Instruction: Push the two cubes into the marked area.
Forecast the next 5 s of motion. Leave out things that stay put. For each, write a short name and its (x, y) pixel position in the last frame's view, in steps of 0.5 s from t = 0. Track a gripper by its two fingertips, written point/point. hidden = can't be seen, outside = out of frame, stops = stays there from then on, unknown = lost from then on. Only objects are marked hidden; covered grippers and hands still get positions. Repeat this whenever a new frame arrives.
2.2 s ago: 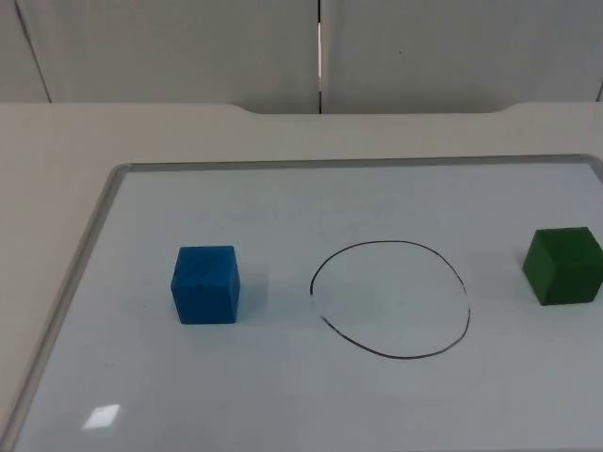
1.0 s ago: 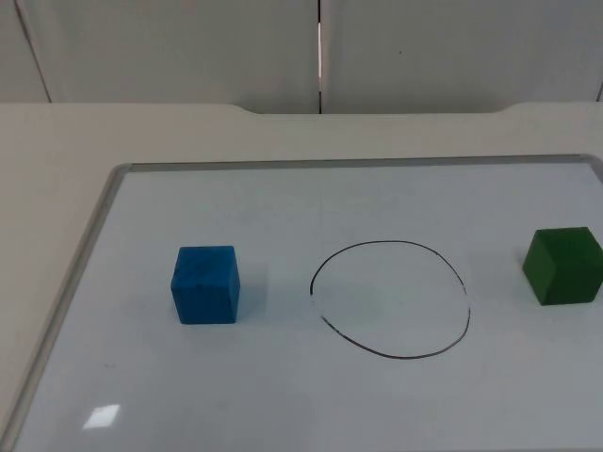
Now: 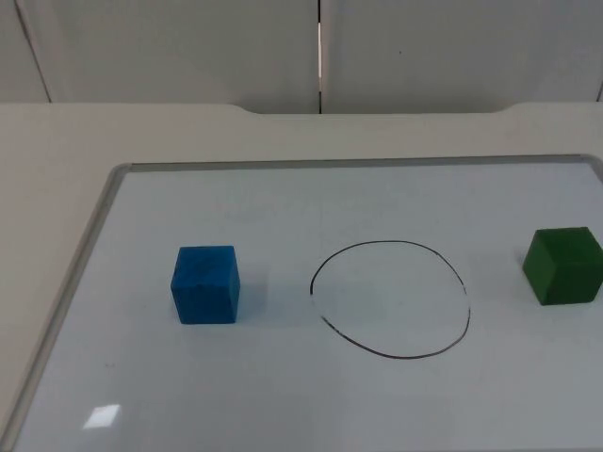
blue cube: (205, 284) (205, 284) (205, 284) (205, 284) (205, 284) (205, 284) (206, 284) (208, 284) (209, 284) (224, 284) (250, 286)
robot's left gripper: outside outside outside (38, 210)/(38, 210) (134, 231)/(134, 231) (141, 237)/(141, 237) (149, 273)/(149, 273) (157, 301)/(157, 301) (178, 306)/(178, 306) (198, 296)/(198, 296) (219, 310)/(219, 310)

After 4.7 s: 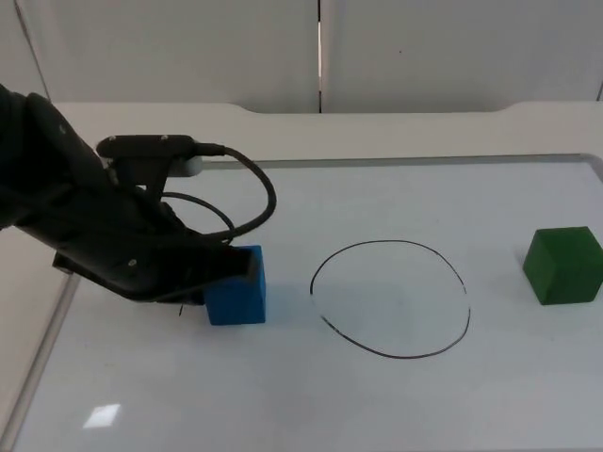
blue cube: (234, 284) (260, 286) (265, 282) (276, 283) (290, 285) (304, 286) (326, 284) (348, 281) (362, 281) stops
robot's left gripper: (202, 297)/(202, 297) (227, 321)/(227, 321) (234, 296)/(234, 296) (244, 296)/(244, 296) (264, 287)/(264, 287) (276, 307)/(276, 307) (297, 311)/(297, 311) (321, 285)/(321, 285) (334, 299)/(334, 299) (334, 294)/(334, 294) (285, 223)/(285, 223)

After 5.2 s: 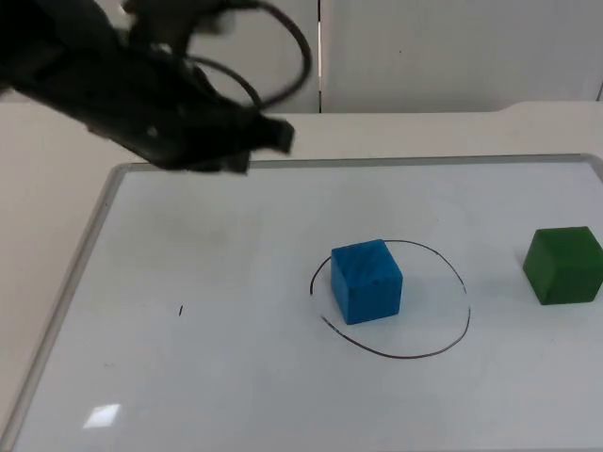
robot's left gripper: (246, 160)/(246, 160) outside outside outside outside outside outside outside stops

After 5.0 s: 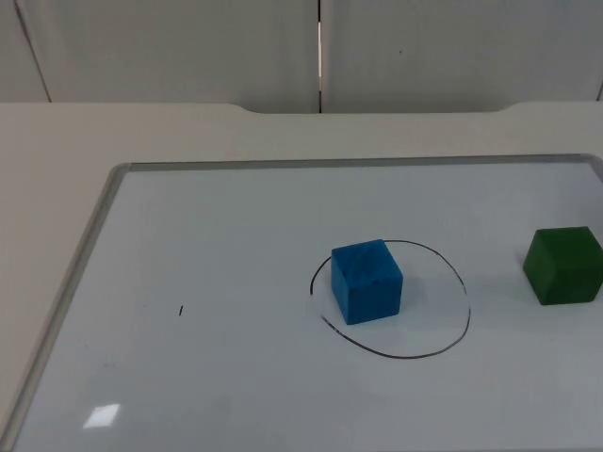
green cube: (564, 266) (564, 266) (564, 266) (564, 266) (563, 266) (560, 266) (544, 266) (523, 266) (497, 267) (483, 267) (476, 268)
robot's right gripper: outside outside outside outside outside outside outside (601, 262)/(601, 262) (587, 263)/(587, 263) (560, 257)/(560, 257) (552, 256)/(552, 256)

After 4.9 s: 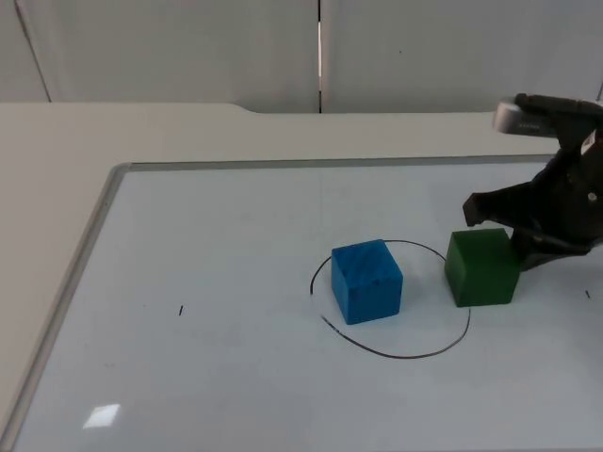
green cube: (482, 267) (452, 270) (440, 272) (428, 276) stops
robot's right gripper: (555, 250)/(555, 250) (523, 262)/(523, 262) (506, 259)/(506, 259) (495, 262)/(496, 262) (530, 148)/(531, 148) outside outside outside outside outside outside

